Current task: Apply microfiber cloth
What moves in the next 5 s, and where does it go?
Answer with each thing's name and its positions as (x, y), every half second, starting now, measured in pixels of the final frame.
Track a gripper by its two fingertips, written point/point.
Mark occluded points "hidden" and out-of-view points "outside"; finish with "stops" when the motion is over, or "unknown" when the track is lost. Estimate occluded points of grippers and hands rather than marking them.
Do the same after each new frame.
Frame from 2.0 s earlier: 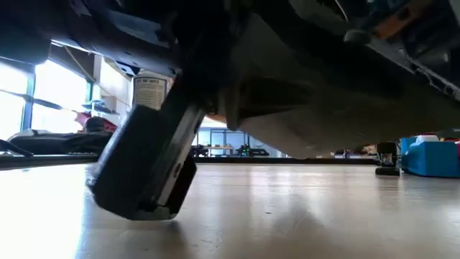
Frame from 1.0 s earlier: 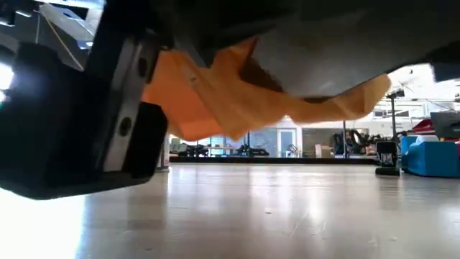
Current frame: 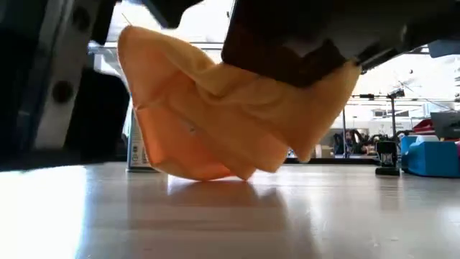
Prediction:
orange microfiber cloth: (234, 108) (263, 81) (292, 46) (288, 36) (234, 83) (257, 66) (262, 56) (354, 30) (424, 89) (436, 83) (425, 70)
black smartphone: (316, 30) (316, 23) (313, 15) (305, 15) (295, 25) (270, 0) (273, 0) (277, 1) (265, 19) (278, 93) (285, 144)
left gripper: (345, 11)/(352, 0) outside outside outside outside outside outside outside (327, 24)/(322, 16) (358, 106)/(351, 95) (371, 172)/(363, 158)
right gripper: (248, 79)/(248, 70) (277, 59)/(277, 50) (306, 38)/(305, 29) (304, 32)/(301, 23) (255, 50)/(253, 42) (277, 40)/(272, 32) (277, 29)/(273, 20) (345, 4)/(339, 0) outside outside outside

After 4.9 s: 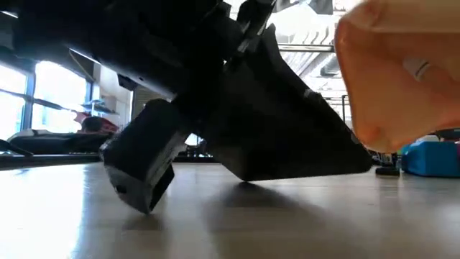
orange microfiber cloth: (428, 68) (413, 78) (399, 112) (377, 129) (356, 147) (334, 164) (336, 149) (337, 133) (334, 124) (314, 137) (294, 150)
black smartphone: (284, 140) (287, 160) (284, 171) hidden hidden hidden hidden hidden (289, 182) stops
left gripper: (370, 168)/(363, 155) (375, 187)/(363, 171) (358, 192)/(349, 176) (323, 164)/(317, 152) (287, 136)/(286, 127) (252, 109)/(255, 103) (261, 131)/(261, 126) (270, 153)/(267, 150) (277, 171)/(272, 168) stops
right gripper: outside (438, 16)/(435, 11) (401, 69)/(397, 63) (376, 98)/(372, 91) (352, 126)/(347, 118) (327, 155)/(322, 146) (335, 134)/(328, 127) (342, 114)/(333, 108) (344, 101)/(333, 96) (320, 119)/(311, 114) (296, 138)/(288, 132)

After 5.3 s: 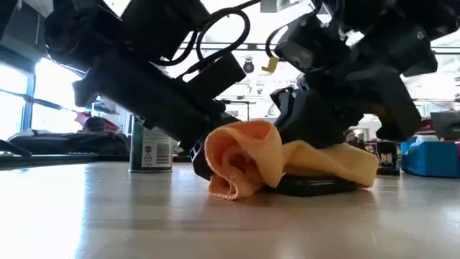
orange microfiber cloth: (282, 158) (298, 133) (284, 147) (310, 152) (294, 154) (317, 153) (289, 156) (272, 158) (307, 149) (363, 86) (365, 34)
black smartphone: (289, 182) (298, 183) (298, 183) (296, 185) (297, 184) (299, 185) (292, 184) (290, 184) (292, 185) (277, 182) (267, 180)
right gripper: (282, 149)/(275, 143) (300, 114)/(293, 108) (283, 153)/(277, 146) (327, 164)/(317, 156) (308, 154)/(298, 148) (333, 158)/(322, 152) (307, 156)/(296, 150) (289, 154)/(279, 149) (335, 161)/(324, 154) (388, 75)/(379, 68) (382, 10)/(374, 5)

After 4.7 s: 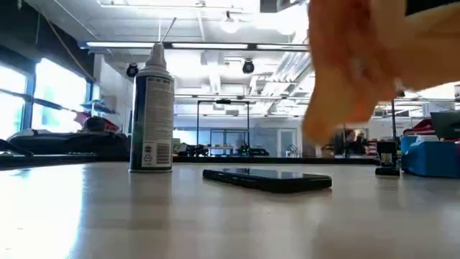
orange microfiber cloth: (385, 47) (352, 26) (337, 29) (347, 69) (357, 109) (364, 134) (370, 150) (372, 156) stops
left gripper: outside outside outside outside (126, 26)/(122, 14) (124, 25)/(120, 14) (121, 24)/(117, 13) (120, 31)/(116, 19) (119, 42)/(116, 32) (119, 53)/(116, 44) (121, 50)/(119, 42)
right gripper: (402, 14)/(394, 9) (369, 8)/(361, 3) (350, 18)/(344, 15) (355, 55)/(350, 51) (359, 92)/(356, 88) (354, 97)/(354, 98) (343, 81)/(348, 91) (346, 68)/(352, 77) (357, 56)/(361, 59) (369, 44)/(371, 41) (372, 41)/(374, 37)

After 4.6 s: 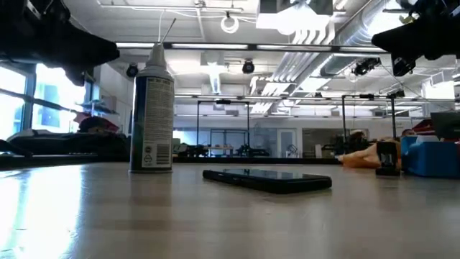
left gripper: (119, 55)/(116, 46) (122, 48)/(120, 41) (126, 41)/(124, 36) (129, 42)/(126, 36) (131, 43)/(129, 37) (129, 40)/(128, 34) (117, 46)/(115, 40) (84, 28)/(82, 23) (72, 47)/(69, 42) stops
right gripper: (372, 42)/(373, 37) (373, 41)/(374, 36) (374, 40)/(376, 35) (365, 52)/(367, 48) (356, 64)/(357, 60) (349, 77)/(350, 73) (349, 78)/(350, 73) (349, 81)/(351, 76) (349, 83)/(351, 79) stops

